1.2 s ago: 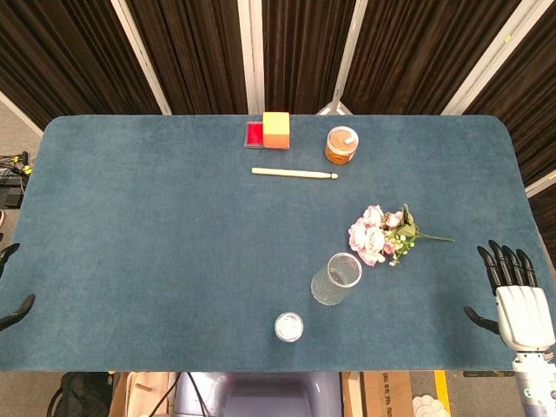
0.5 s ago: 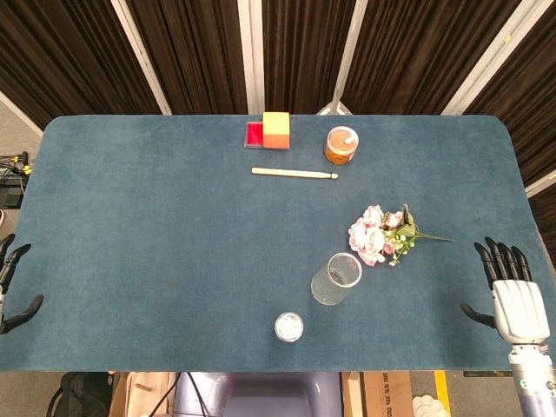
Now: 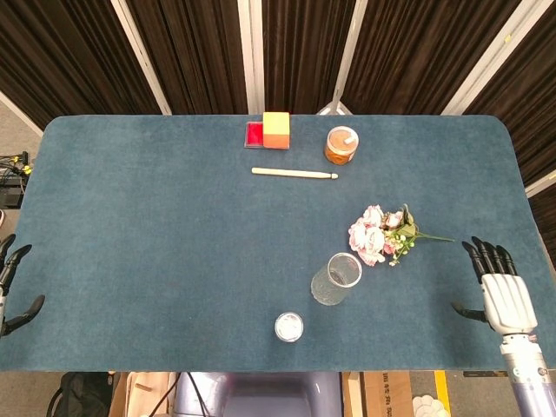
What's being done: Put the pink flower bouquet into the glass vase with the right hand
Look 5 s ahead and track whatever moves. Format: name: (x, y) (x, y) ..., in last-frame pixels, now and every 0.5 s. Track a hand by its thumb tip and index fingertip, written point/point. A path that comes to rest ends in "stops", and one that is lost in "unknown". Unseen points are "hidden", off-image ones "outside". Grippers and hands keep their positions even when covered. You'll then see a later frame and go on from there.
pink flower bouquet: (387, 235) (387, 235) (387, 234) (384, 236) (383, 228) (385, 212) (377, 189) (366, 182) (359, 192) (361, 210) (365, 228)
left robot hand: (43, 296)/(31, 246) (42, 296)/(29, 245) (43, 295)/(30, 244) (44, 294)/(32, 244) (45, 294)/(32, 244) (44, 295)/(31, 245) (42, 292)/(25, 243) (39, 289)/(19, 240) stops
right robot hand: (452, 303)/(462, 242) (422, 283)/(423, 224) (394, 266)/(391, 212) (379, 257)/(375, 211) (378, 243)/(374, 203) (379, 225)/(379, 187) (375, 206)/(378, 162) (364, 202)/(369, 153) (360, 214)/(365, 162) (363, 229)/(367, 179) (367, 244)/(371, 198)

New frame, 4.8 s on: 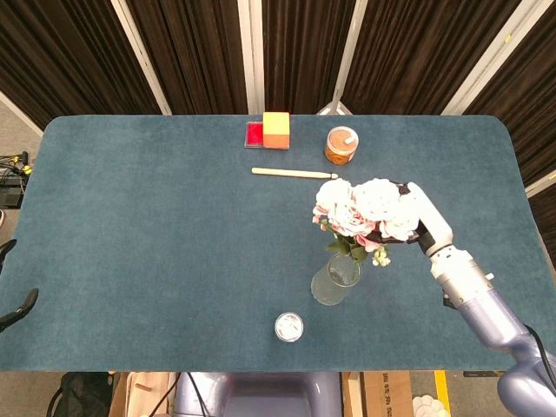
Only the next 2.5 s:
pink flower bouquet: (363, 220) (367, 240) (367, 275) (353, 278) stops
right robot hand: (365, 236)/(369, 189) (371, 256)/(374, 211) (375, 278)/(361, 228) (425, 279)/(421, 218) (472, 285)/(485, 223) (478, 303)/(490, 243)

